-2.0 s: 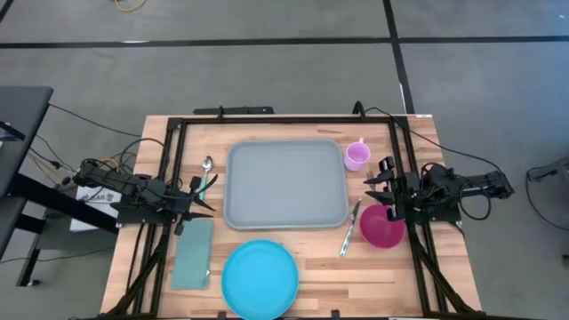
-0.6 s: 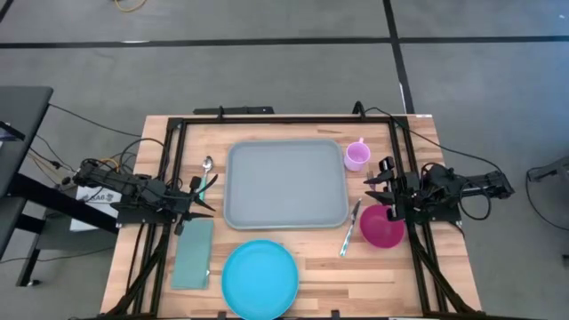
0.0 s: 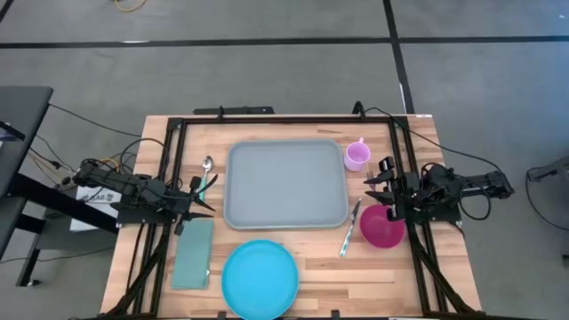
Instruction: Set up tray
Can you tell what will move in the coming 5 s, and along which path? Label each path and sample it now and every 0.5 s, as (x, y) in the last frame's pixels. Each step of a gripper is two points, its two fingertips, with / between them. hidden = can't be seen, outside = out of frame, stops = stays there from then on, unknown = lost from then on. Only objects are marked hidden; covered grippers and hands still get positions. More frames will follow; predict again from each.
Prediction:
robot's left gripper: (216, 212)/(214, 217) (216, 212)/(214, 217) (216, 212)/(214, 217) (216, 212)/(214, 217) (218, 197)/(218, 202) stops
robot's right gripper: (365, 192)/(364, 183) (365, 191)/(364, 183) (366, 188)/(362, 184) (365, 181)/(362, 178) (365, 178)/(362, 175) (365, 155)/(366, 152) (358, 164)/(359, 158) (356, 160)/(357, 155) (356, 159)/(357, 154) (361, 153)/(362, 147) (332, 136)/(338, 131)

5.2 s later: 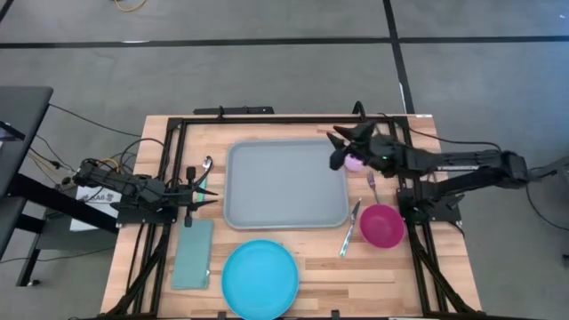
robot's left gripper: (218, 196)/(218, 200) (218, 196)/(218, 200) (217, 180)/(218, 184) (211, 175)/(213, 180) (191, 212)/(192, 216) (172, 208)/(172, 214) (211, 174)/(211, 180) (236, 203)/(235, 209) (256, 200)/(255, 205) stops
robot's right gripper: (326, 133)/(332, 128) (313, 140)/(318, 135) (303, 161)/(305, 155) (302, 173)/(304, 166) (302, 180)/(304, 173) (302, 181)/(304, 173) (299, 183)/(300, 175) (317, 205)/(318, 199) (329, 214)/(332, 208) (337, 194)/(341, 189) (351, 160)/(356, 156)

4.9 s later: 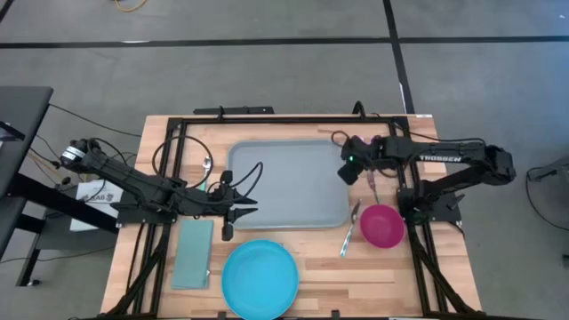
lilac cup: (357, 156) hidden hidden hidden hidden hidden hidden hidden hidden (332, 156) (332, 156)
robot's left gripper: (258, 202)/(258, 208) (258, 204)/(258, 209) (257, 204)/(258, 209) (257, 204)/(258, 209) (257, 204)/(258, 209) (257, 204)/(257, 209) (256, 204)/(256, 209) (256, 204)/(256, 209) (241, 231)/(241, 235) (228, 240)/(229, 243) (233, 253)/(235, 257)
robot's right gripper: (351, 161)/(355, 157) (349, 159)/(354, 155) (349, 163)/(353, 158) (351, 162)/(353, 161) (339, 162)/(339, 162) (325, 165)/(325, 164) (324, 166)/(324, 164) (322, 160)/(325, 156) (320, 170)/(322, 166) (323, 200)/(325, 195) (318, 204)/(320, 199)

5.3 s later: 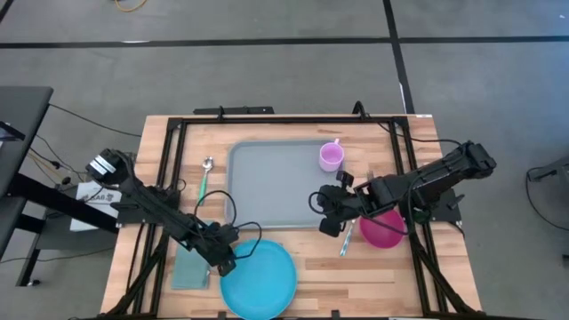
blue plate: (258, 280) (258, 279) (274, 238) (290, 200) (291, 193) (279, 191) (266, 190) stops
robot's left gripper: (235, 253)/(237, 257) (243, 254)/(243, 254) (260, 207)/(260, 207) (270, 170)/(270, 170) (272, 172)/(272, 172) (251, 168)/(251, 168) (241, 166)/(243, 169) (242, 168)/(246, 173) (266, 182)/(268, 186) (304, 218)/(303, 223) (318, 211)/(316, 223)
robot's right gripper: (318, 204)/(320, 199) (319, 204)/(320, 199) (321, 210)/(322, 205) (330, 220)/(332, 214) (332, 223)/(333, 217) (332, 223)/(333, 217) (331, 223)/(332, 218) (331, 224)/(332, 218) (331, 224)/(332, 218) (336, 221)/(338, 216) (361, 217)/(364, 212)

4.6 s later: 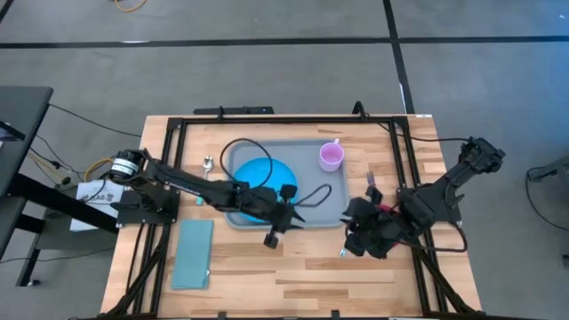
magenta bowl: (382, 226) (382, 226) (382, 226) (382, 226) (382, 226) (382, 226) (380, 222) (352, 207) (311, 187) (274, 175) (261, 178)
robot's left gripper: (306, 222)/(304, 227) (323, 211)/(321, 224) (359, 231)/(353, 241) (369, 231)/(363, 240) (367, 225)/(361, 234) (367, 231)/(361, 239) (364, 232)/(362, 234) (358, 234)/(358, 235) (296, 211)/(296, 211) (271, 203)/(271, 203) (265, 202)/(265, 202)
robot's right gripper: (342, 220)/(344, 215) (362, 217)/(365, 212) (365, 216)/(367, 211) (369, 212)/(372, 207) (359, 233)/(361, 228) (355, 242)/(356, 236) stops

